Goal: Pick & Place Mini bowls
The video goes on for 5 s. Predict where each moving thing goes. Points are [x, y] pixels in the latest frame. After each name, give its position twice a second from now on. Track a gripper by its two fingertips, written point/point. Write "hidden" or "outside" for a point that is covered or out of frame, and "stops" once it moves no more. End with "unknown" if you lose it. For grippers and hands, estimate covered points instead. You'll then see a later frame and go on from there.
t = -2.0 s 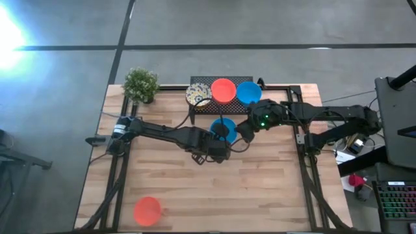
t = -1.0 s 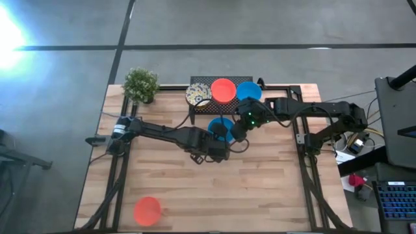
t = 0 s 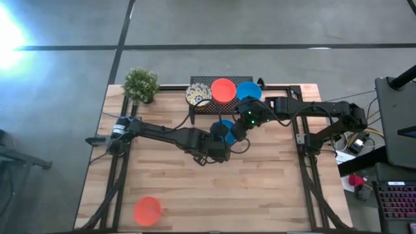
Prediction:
blue mini bowl: [224, 132] [227, 133] [237, 131] [248, 104] [251, 92] stops
robot's left gripper: [218, 138]/[216, 141] [219, 138]/[216, 142] [218, 135]/[217, 139] [214, 125]/[213, 130] [209, 118]/[209, 123] [208, 117]/[208, 122] [208, 117]/[208, 122] [208, 117]/[208, 122] [208, 117]/[208, 122] [208, 117]/[208, 122] [189, 121]/[190, 126]
robot's right gripper: [233, 128]/[233, 128] [237, 128]/[237, 128] [245, 124]/[245, 124] [256, 98]/[256, 98] [261, 85]/[261, 85] [259, 86]/[259, 86] [259, 86]/[259, 86] [257, 83]/[260, 80] [261, 86]/[261, 86] [260, 92]/[260, 92] [268, 82]/[268, 82]

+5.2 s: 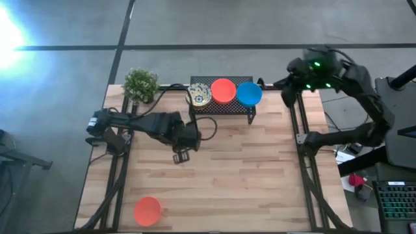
orange-red mini bowl: [148, 211] [148, 211] [148, 211] [148, 211] [148, 211] [148, 211] [149, 213] [160, 211] [190, 183] [214, 159] [218, 159]
robot's left gripper: [183, 136]/[184, 140] [162, 162]/[162, 166] [152, 183]/[152, 187] [156, 198]/[155, 202] [153, 197]/[152, 201] [155, 198]/[154, 202] [155, 201]/[154, 202] [160, 203]/[160, 203] [189, 171]/[189, 171] [207, 152]/[207, 152] [210, 155]/[210, 155]
robot's right gripper: [273, 85]/[273, 85] [279, 96]/[279, 96] [278, 97]/[278, 97] [278, 97]/[278, 97] [273, 98]/[273, 98] stops

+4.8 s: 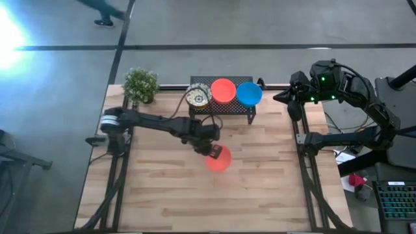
robot's left gripper: [209, 154]/[209, 154] [209, 155]/[209, 155] [209, 154]/[210, 155] [208, 155]/[211, 156] [207, 136]/[210, 138] [195, 116]/[197, 119] [193, 115]/[195, 118] [191, 116]/[193, 119] stops
robot's right gripper: [273, 98]/[273, 98] [273, 98]/[273, 98] [273, 98]/[273, 98] [273, 98]/[273, 98] [270, 106]/[270, 106] [261, 136]/[261, 136] [249, 140]/[249, 139] [240, 153]/[240, 149] [229, 155]/[230, 151] [226, 151]/[227, 147] [226, 153]/[227, 150]

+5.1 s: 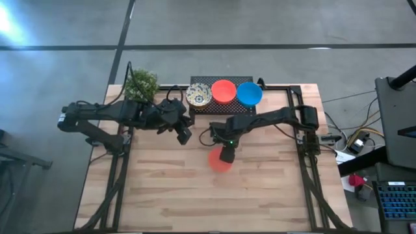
orange-red mini bowl: [220, 160] [225, 162] [231, 153] [238, 114] [233, 101] [229, 88] [227, 87] [226, 87] [225, 89] stops
robot's right gripper: [226, 154]/[227, 151] [227, 153]/[227, 153] [232, 145]/[232, 145] [241, 107]/[241, 107] [239, 84]/[239, 84] [235, 83]/[235, 83] [231, 79]/[231, 79] [231, 81]/[231, 81] [231, 83]/[231, 83] [230, 84]/[232, 81] [239, 75]/[240, 73]

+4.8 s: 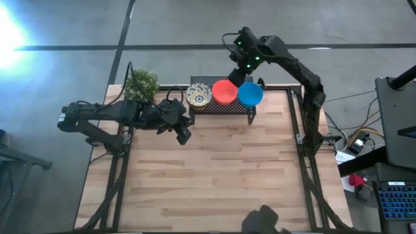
robot's left gripper: [190, 119]/[192, 122] [194, 114]/[196, 117] [181, 102]/[181, 102] [164, 103]/[164, 103] [140, 101]/[140, 101] [134, 103]/[134, 103] [130, 104]/[130, 104] [128, 106]/[128, 106] [142, 112]/[142, 112] [153, 120]/[153, 120] [157, 126]/[157, 126]
robot's right gripper: [233, 79]/[236, 76] [249, 75]/[249, 75] [272, 95]/[272, 95] [280, 110]/[280, 110] [307, 112]/[307, 112] [322, 114]/[322, 114] [318, 116]/[318, 116] [317, 117]/[317, 117] [300, 120]/[300, 119] [286, 125]/[286, 125] [283, 127]/[283, 127]

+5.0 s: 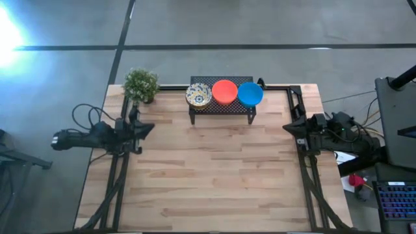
robot's left gripper: [157, 126]/[157, 126] [162, 133]/[162, 133] [165, 138]/[165, 138] [165, 138]/[165, 138] stops
robot's right gripper: [283, 127]/[283, 127] [276, 131]/[276, 131] [271, 134]/[271, 134] [268, 136]/[268, 136] [264, 139]/[264, 139] stops

